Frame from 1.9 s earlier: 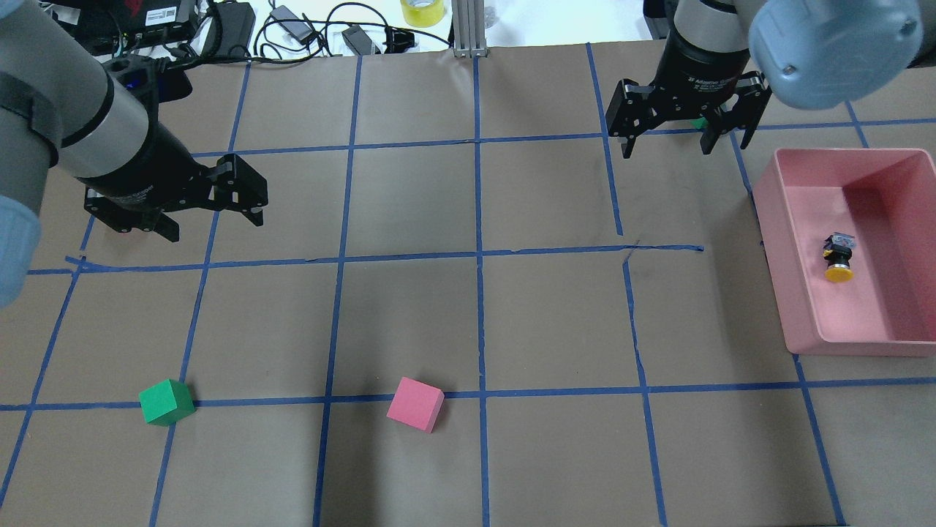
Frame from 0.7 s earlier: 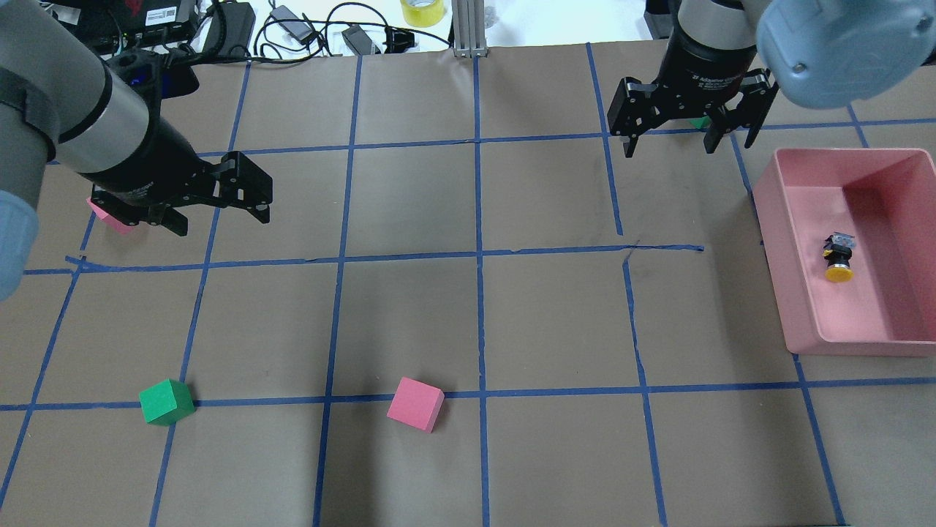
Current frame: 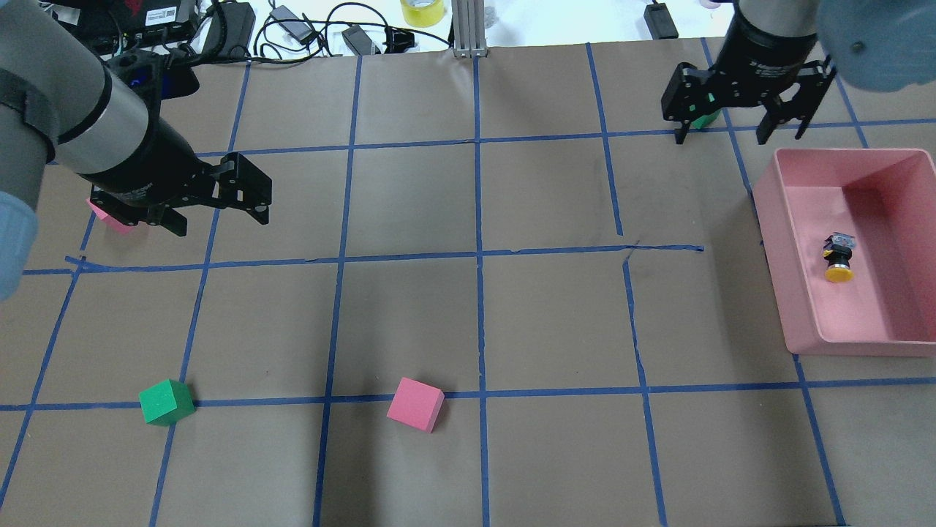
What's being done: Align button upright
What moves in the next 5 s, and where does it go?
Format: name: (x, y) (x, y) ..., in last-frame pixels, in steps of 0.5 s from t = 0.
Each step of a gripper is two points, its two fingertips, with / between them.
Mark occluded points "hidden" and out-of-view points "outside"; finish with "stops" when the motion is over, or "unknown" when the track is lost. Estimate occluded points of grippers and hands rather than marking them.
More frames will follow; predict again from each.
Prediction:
yellow-capped black push button: (838, 256) (838, 256) (838, 256) (838, 256) (838, 256) (838, 256) (838, 256) (839, 255) (852, 246) (866, 221) (824, 198)
robot's right gripper: (679, 138)/(754, 138) (791, 140)/(863, 139) (829, 174)/(896, 176) (826, 206)/(888, 206) (830, 230)/(891, 231) (820, 246)/(879, 248) (813, 258)/(868, 260) (816, 263)/(858, 266) (834, 256)/(854, 258) (853, 225)/(876, 227) (847, 173)/(871, 173)

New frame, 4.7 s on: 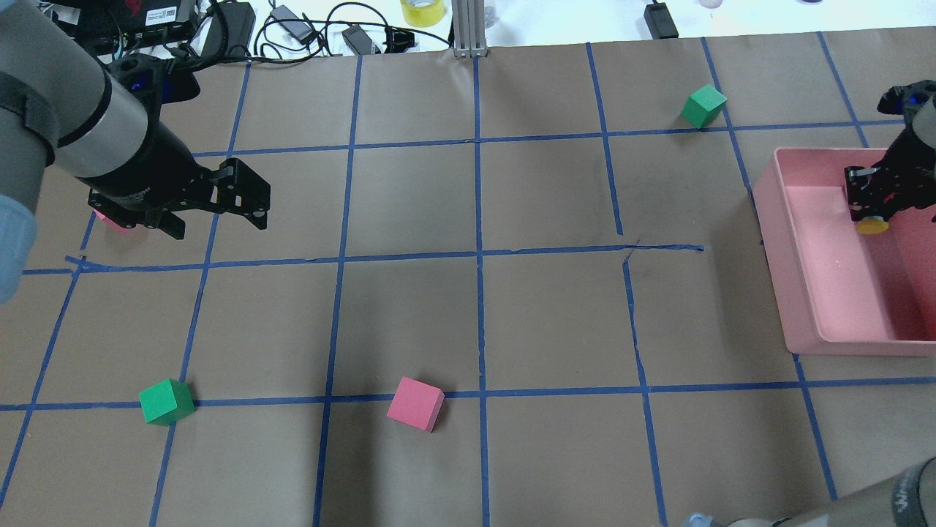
yellow-capped black push button: (872, 209) (793, 190) (715, 172) (635, 176) (554, 201) (498, 210) (475, 209) (480, 210) (476, 213) (459, 217) (457, 221)
robot's left gripper: (183, 231)/(259, 222) (180, 233)/(257, 224) (179, 236)/(256, 228) (179, 239)/(256, 230) (179, 239)/(256, 230) (180, 239)/(256, 230) (179, 240)/(256, 231) (179, 240)/(256, 231) (180, 240)/(256, 231) (180, 243)/(257, 234) (178, 255)/(255, 248)
robot's right gripper: (859, 203)/(883, 205) (815, 161)/(839, 160) (708, 162)/(730, 161) (609, 185)/(629, 184) (542, 207)/(561, 210) (485, 214)/(501, 221) (457, 211)/(473, 219) (469, 212)/(485, 218) (461, 218)/(477, 223) (446, 220)/(462, 226) (445, 225)/(462, 231)

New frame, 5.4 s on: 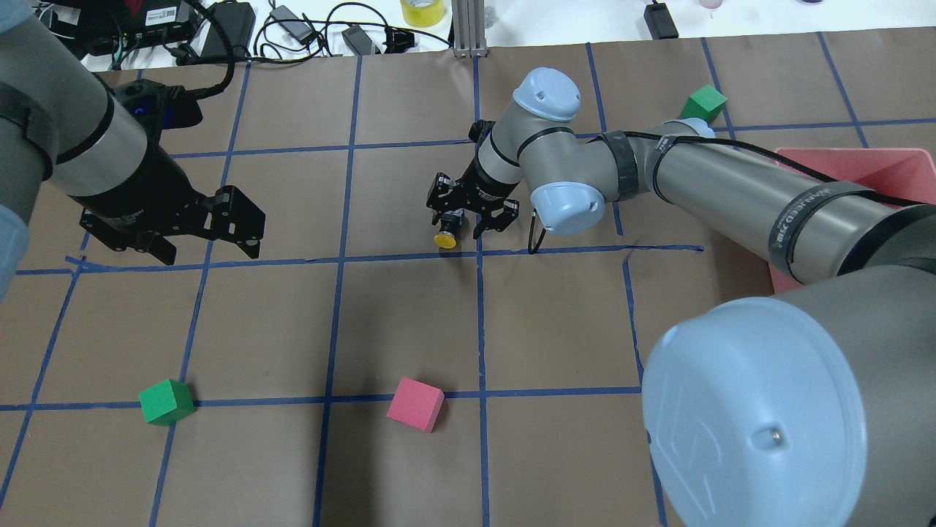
robot's left gripper: (174, 256)/(252, 250) (169, 251)/(247, 244) (153, 244)/(231, 236) (181, 227)/(253, 219) (243, 216)/(308, 204) (298, 221)/(356, 207) (346, 250)/(400, 230) (381, 250)/(432, 233) (399, 239)/(449, 229) (416, 238)/(464, 237) (423, 238)/(465, 239)
robot's right gripper: (438, 221)/(470, 233) (449, 195)/(499, 205) (550, 167)/(610, 171) (640, 144)/(709, 152) (655, 147)/(729, 155) (654, 158)/(729, 166) (683, 163)/(762, 160) (696, 165)/(775, 156) (684, 172)/(762, 162) (662, 184)/(739, 171) (651, 194)/(727, 179)

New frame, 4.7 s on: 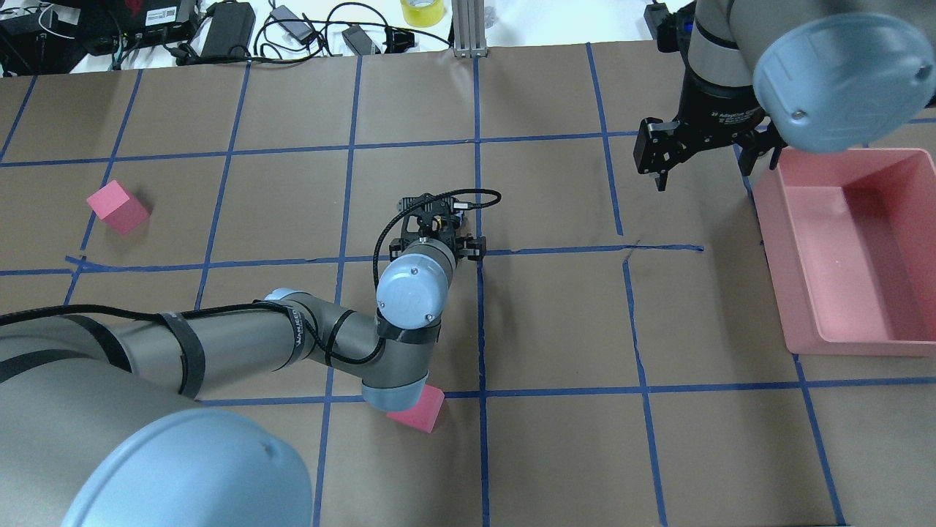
yellow-capped black push button: (449, 225) (449, 225) (449, 222) (449, 217) hidden (472, 231) (475, 229) (478, 226) (475, 228) (469, 232) (468, 232)
robot's left gripper: (419, 239)/(466, 239) (429, 238)/(460, 238) (432, 237)/(454, 237) (434, 221)/(457, 220) (435, 203)/(458, 201) (460, 241)/(483, 230) (468, 237)/(486, 222) (469, 235)/(487, 220) (460, 242)/(478, 228) stops
robot's right gripper: (656, 190)/(733, 176) (645, 188)/(721, 174) (627, 185)/(699, 170) (621, 190)/(691, 175) (623, 184)/(695, 169) (628, 180)/(708, 167) (608, 186)/(687, 180) (611, 194)/(688, 188) (614, 202)/(691, 197) stops

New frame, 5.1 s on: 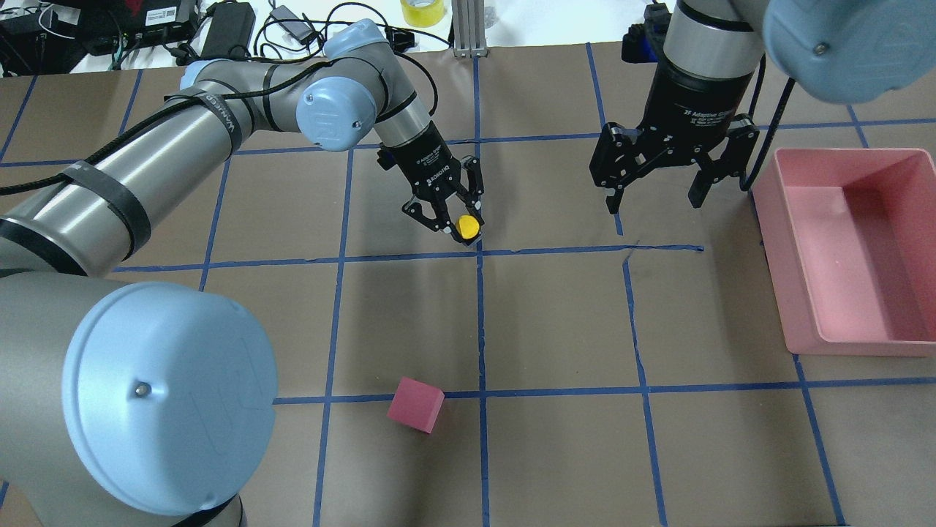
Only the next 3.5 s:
robot's left gripper: (458, 239)/(476, 224) (458, 239)/(476, 224) (443, 240)/(482, 208) (393, 212)/(439, 179) (287, 173)/(355, 151) (201, 157)/(278, 149) (180, 151)/(255, 142) (170, 156)/(247, 149)

